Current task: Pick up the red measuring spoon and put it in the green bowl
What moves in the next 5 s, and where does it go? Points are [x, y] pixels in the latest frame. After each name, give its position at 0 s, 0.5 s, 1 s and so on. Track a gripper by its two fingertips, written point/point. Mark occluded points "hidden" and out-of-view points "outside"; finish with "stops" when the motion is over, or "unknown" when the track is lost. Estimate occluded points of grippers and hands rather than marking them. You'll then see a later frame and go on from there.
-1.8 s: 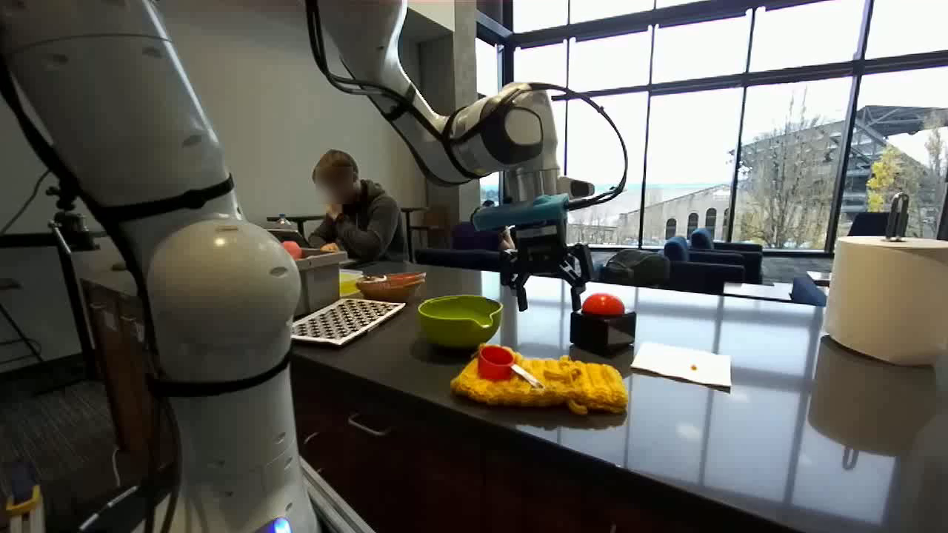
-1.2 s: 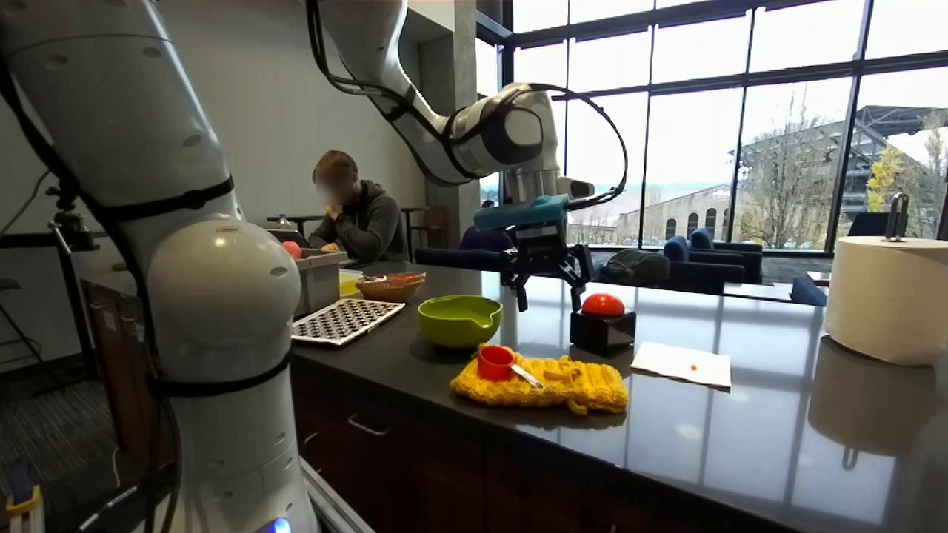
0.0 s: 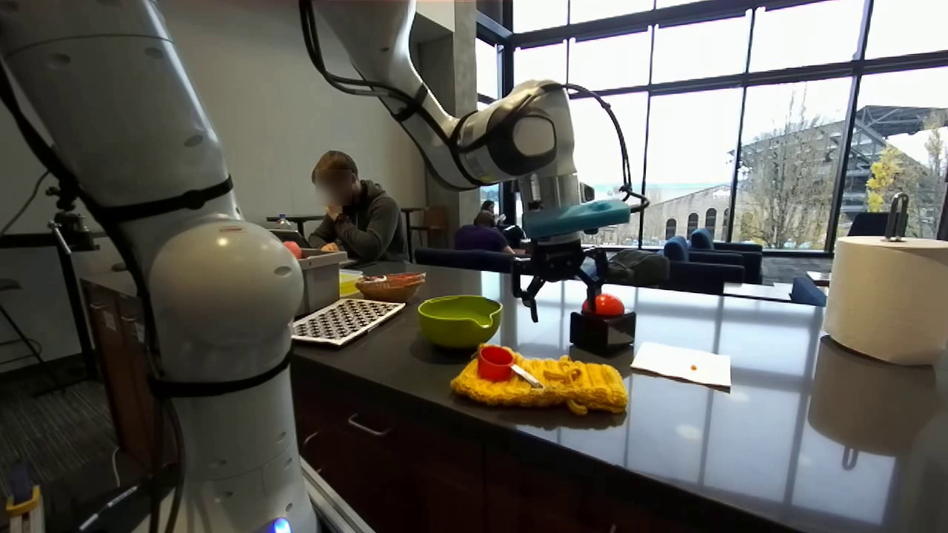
gripper: [591, 312]/[538, 321] [573, 320]/[529, 331] [569, 322]/[526, 333] [566, 323]/[524, 334] [555, 324]/[514, 337] [540, 324]/[508, 342] [533, 327]/[505, 345] [535, 339]/[505, 357] [531, 355]/[499, 372] [534, 361]/[500, 377] [531, 367]/[507, 378]

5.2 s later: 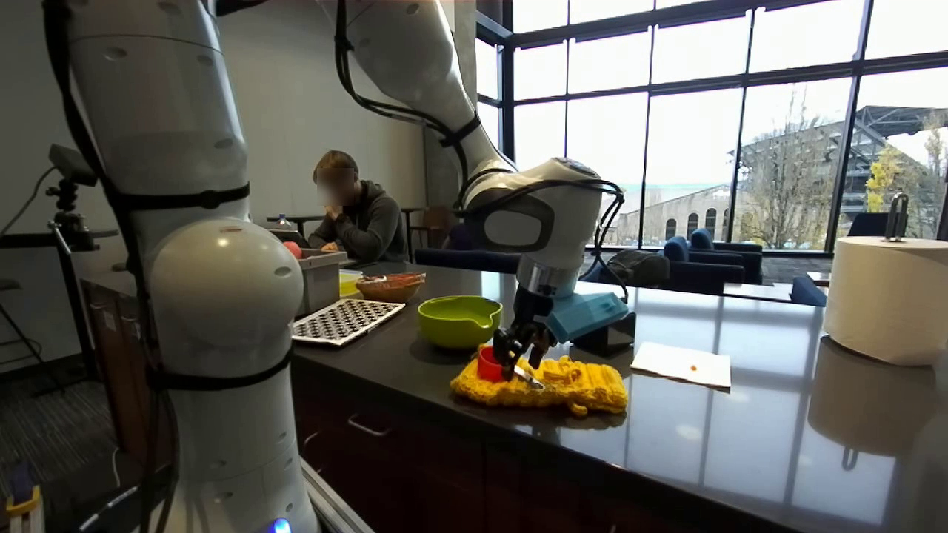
red measuring spoon: [502, 366] [502, 366] [502, 366] [502, 366] [502, 366] [502, 366] [505, 365] [515, 358] [526, 352] [539, 357] [554, 342]
gripper: [532, 366]/[507, 378] [532, 367]/[510, 377] [531, 367]/[511, 375] [533, 365]/[509, 375] [527, 371]/[510, 378] [520, 375]/[514, 377] [522, 373]/[516, 376] [531, 363]/[525, 366] [544, 357]/[538, 360] [559, 365]/[554, 369] [578, 344]/[573, 348]

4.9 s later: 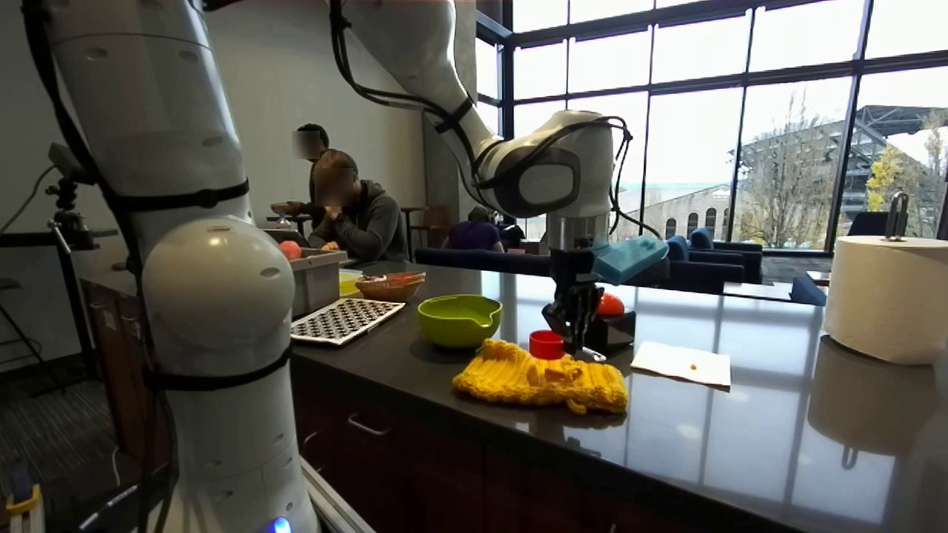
red measuring spoon: [555, 346] [548, 310] [540, 274] [520, 264] [507, 266] [499, 269] [479, 274] [482, 278] [481, 280] [470, 282] [462, 299]
gripper: [576, 349]/[571, 353] [582, 305]/[577, 309] [562, 268]/[559, 272] [538, 261]/[535, 265] [523, 262]/[521, 266] [516, 269]/[513, 272] [490, 274]/[486, 277] [492, 280]/[486, 282] [487, 282]/[481, 284] [472, 284]/[466, 285] [456, 304]/[450, 304]

